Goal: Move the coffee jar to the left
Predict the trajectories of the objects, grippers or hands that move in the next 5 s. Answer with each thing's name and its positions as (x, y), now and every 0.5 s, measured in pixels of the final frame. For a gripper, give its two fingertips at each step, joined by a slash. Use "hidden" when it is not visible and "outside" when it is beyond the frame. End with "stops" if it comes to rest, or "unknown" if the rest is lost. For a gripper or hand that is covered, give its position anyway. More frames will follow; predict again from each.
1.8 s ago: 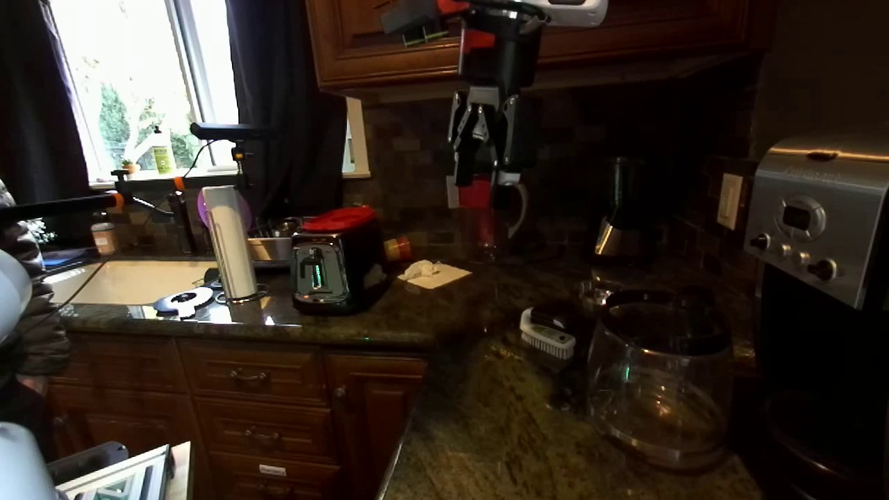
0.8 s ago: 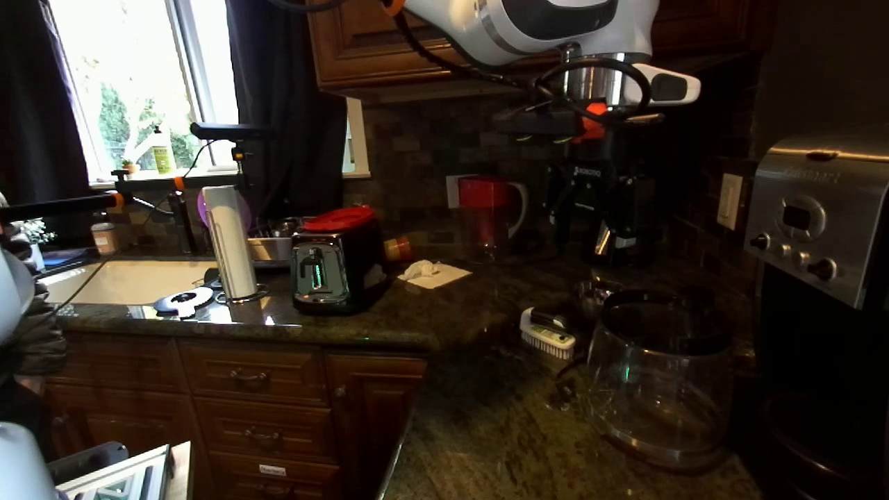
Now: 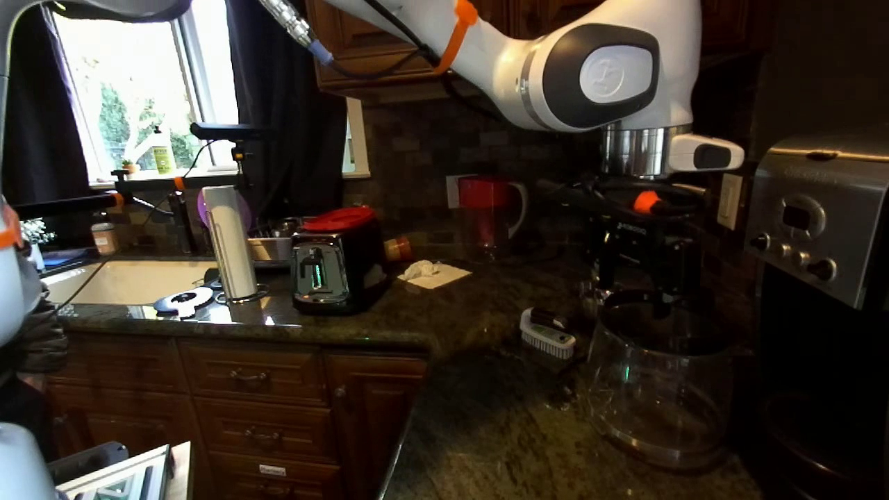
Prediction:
glass coffee carafe: (660, 376) (660, 379) (656, 365) (651, 350) (618, 326) (559, 290) (529, 265) (517, 247) (540, 231) (565, 244) (577, 259)
gripper: (663, 316)/(609, 290) (643, 325)/(621, 312) (623, 322)/(618, 319) (616, 300)/(611, 297) (590, 266)/(586, 263) (529, 234)/(525, 230) (482, 197)/(478, 192) (480, 189)/(475, 184) (510, 193)/(505, 189) (526, 209)/(520, 207) (533, 229)/(528, 227)

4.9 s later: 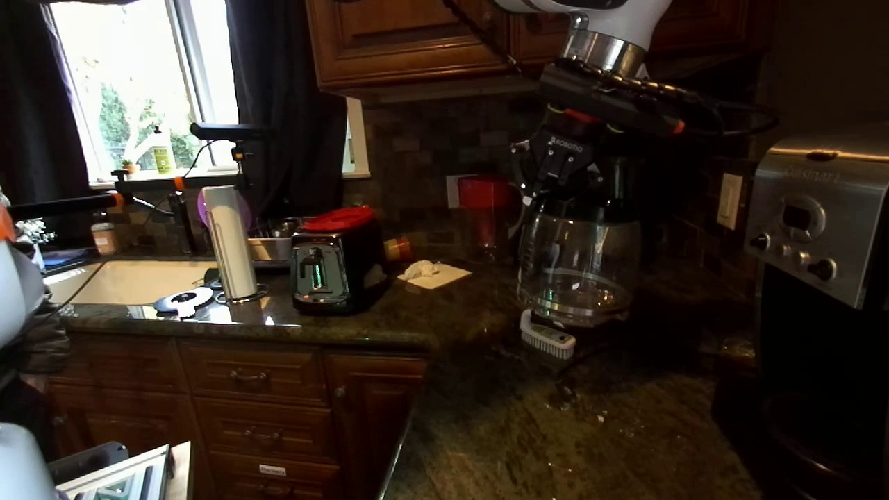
glass coffee carafe: (578, 260) (573, 258) (547, 250) (525, 252) (503, 254) (506, 258) (509, 261) (512, 265) stops
gripper: (535, 227)/(529, 225) (530, 226)/(525, 224) (510, 223)/(505, 222) (498, 238)/(494, 237) (480, 238)/(476, 238) (481, 245)/(478, 244) (487, 253)/(484, 253) (494, 251)/(492, 251) (498, 256)/(495, 256) (500, 255)/(493, 255) (511, 240)/(487, 240)

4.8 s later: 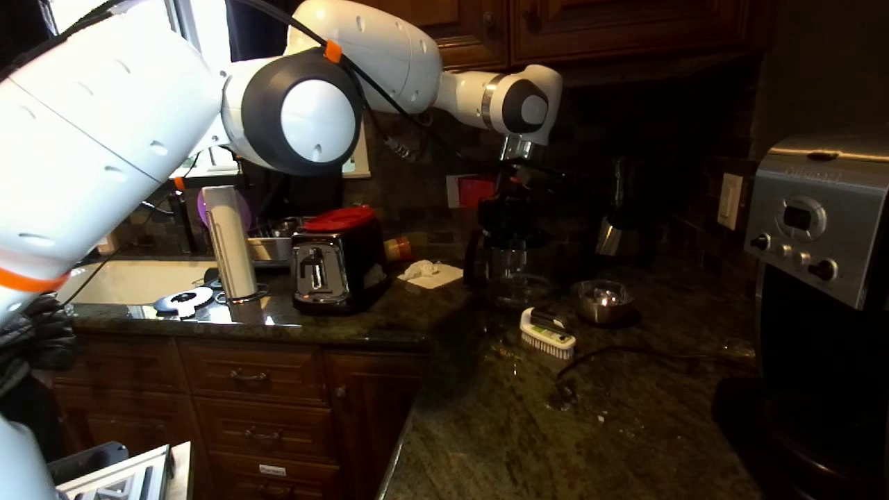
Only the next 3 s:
gripper: (506, 248)/(489, 247) (511, 227)/(480, 226) (514, 193)/(484, 191) (524, 181)/(493, 179) stops

